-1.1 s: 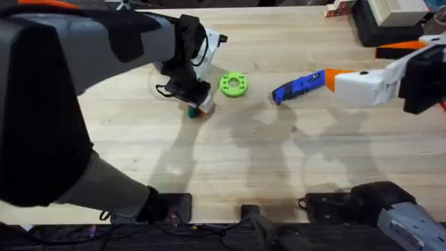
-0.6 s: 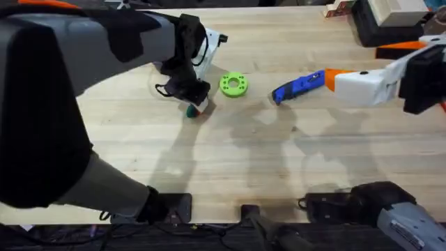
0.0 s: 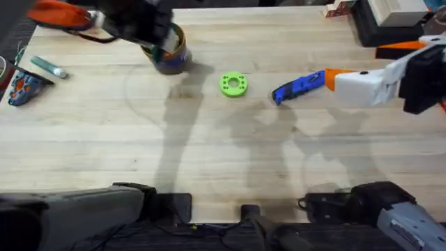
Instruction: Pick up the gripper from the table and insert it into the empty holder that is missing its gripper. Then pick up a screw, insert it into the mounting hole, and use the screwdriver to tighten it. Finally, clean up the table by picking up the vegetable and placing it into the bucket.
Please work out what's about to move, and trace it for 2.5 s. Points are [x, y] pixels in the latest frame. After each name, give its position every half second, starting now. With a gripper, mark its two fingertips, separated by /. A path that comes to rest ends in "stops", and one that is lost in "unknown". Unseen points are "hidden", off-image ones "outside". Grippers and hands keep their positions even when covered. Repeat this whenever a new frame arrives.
green toy vegetable: [159, 49] [148, 41] [153, 43] [152, 43] [148, 38] [149, 39]
left gripper: [166, 55]/[153, 49] [155, 45]/[144, 40] [159, 47]/[147, 42] [170, 48]/[140, 40] [171, 34]/[132, 24] [174, 29]/[135, 16]

